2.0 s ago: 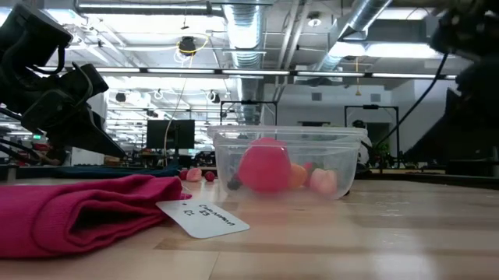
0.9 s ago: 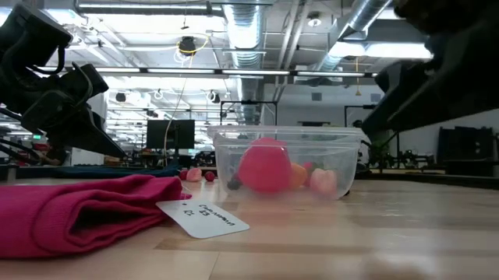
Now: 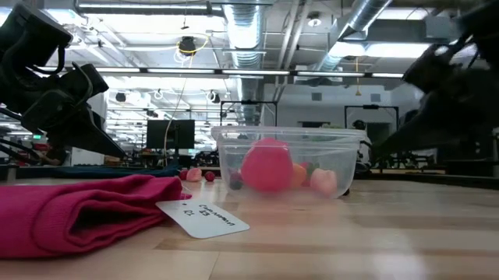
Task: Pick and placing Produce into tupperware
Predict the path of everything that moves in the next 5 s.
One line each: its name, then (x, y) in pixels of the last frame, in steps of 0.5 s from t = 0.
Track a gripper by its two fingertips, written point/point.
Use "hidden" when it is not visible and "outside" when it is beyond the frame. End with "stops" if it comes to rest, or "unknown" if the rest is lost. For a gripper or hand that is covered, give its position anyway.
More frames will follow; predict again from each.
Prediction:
small dark berry: (343, 189) (343, 189) (343, 189) (343, 189) (343, 189) (343, 189) (357, 185) (375, 181) (357, 151) (332, 124) (313, 124)
robot's right gripper: (383, 144)/(374, 149) (365, 158)/(364, 164) (379, 171)/(367, 177) (369, 186)/(355, 191) (356, 193)/(342, 197) (354, 198)/(346, 200) (354, 199)/(350, 201) (379, 182)/(374, 186) (362, 141)/(358, 145) (328, 116)/(326, 119) (311, 132)/(310, 134)

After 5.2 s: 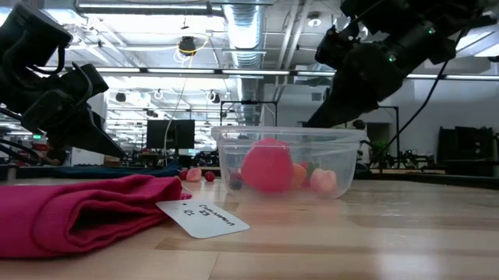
robot's left gripper: (125, 154)/(122, 153) (125, 154)/(122, 153) (125, 154)/(122, 153) (125, 153)/(122, 153) (125, 153)/(122, 153) (125, 154)/(122, 153) (125, 153)/(122, 153) (143, 124)/(147, 111) (143, 129)/(149, 121) (145, 149)/(151, 141) (171, 160)/(181, 158)
robot's right gripper: (307, 130)/(305, 132) (311, 97)/(311, 105) (357, 73)/(346, 84) (380, 82)/(368, 90) (393, 79)/(382, 86) (393, 84)/(385, 91) stops

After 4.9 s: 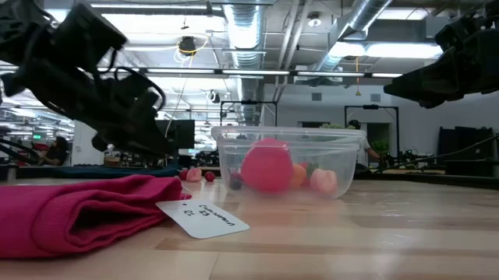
pink toy peach: (193, 175) (193, 175) (193, 175) (195, 175) (196, 175) (195, 175) (197, 170) (202, 154) (201, 138) (191, 142) (182, 146)
robot's left gripper: (166, 155)/(174, 153) (178, 162)/(197, 160) (180, 165)/(199, 163) (190, 168)/(208, 167) (192, 178)/(210, 177) (193, 179)/(205, 179) (197, 179)/(204, 178) (204, 157)/(211, 157) (212, 123)/(216, 123) (213, 103)/(211, 98) (219, 87)/(211, 74)

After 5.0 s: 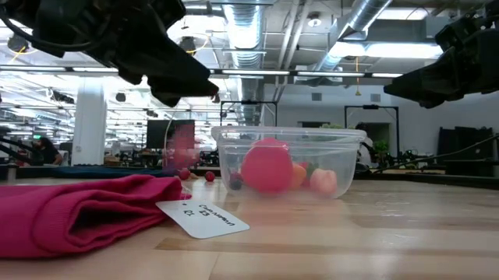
pink toy peach: (182, 146) (149, 175) (150, 179) (150, 179) (150, 179) (151, 179) (158, 178) (178, 134) (198, 89) (231, 102) (251, 141)
robot's left gripper: (219, 87)/(211, 74) (188, 125)/(174, 109) (166, 142)/(160, 139) (157, 157)/(141, 155) (165, 177)/(148, 181) (168, 189)/(159, 189) (167, 189)/(165, 189) (177, 150)/(176, 149) (210, 95)/(210, 89) (256, 108)/(258, 102) (254, 132)/(264, 119)

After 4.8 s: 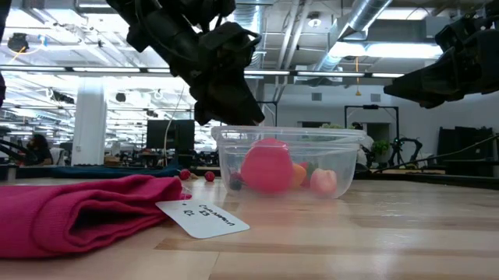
pink toy peach: (252, 118) (249, 176) stops
red toy cherry: (184, 174) (184, 174) (184, 174) (184, 174) (184, 174) (184, 174) hidden hidden hidden (192, 149) (204, 130)
robot's left gripper: (258, 129)/(264, 121) (237, 132)/(256, 124) (187, 130)/(216, 123) (167, 155)/(196, 152) (166, 170)/(195, 168) (171, 181)/(199, 180) (173, 182)/(200, 182) (179, 182)/(188, 182) (181, 182)/(181, 182) (186, 170)/(186, 170) (200, 130)/(200, 130)

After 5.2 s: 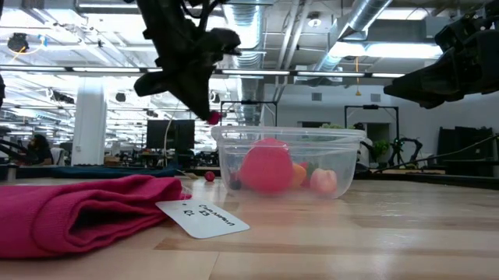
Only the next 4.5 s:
red toy cherry: (213, 117) (232, 107) (249, 118) (248, 167) hidden hidden hidden hidden hidden hidden
robot's left gripper: (208, 120)/(208, 120) (223, 109)/(223, 109) (240, 122)/(240, 122) (241, 125)/(245, 122) (223, 124)/(230, 122) (214, 140)/(220, 138) (215, 147)/(222, 144) (222, 166)/(228, 164) (217, 169)/(223, 166) (217, 171)/(227, 167)

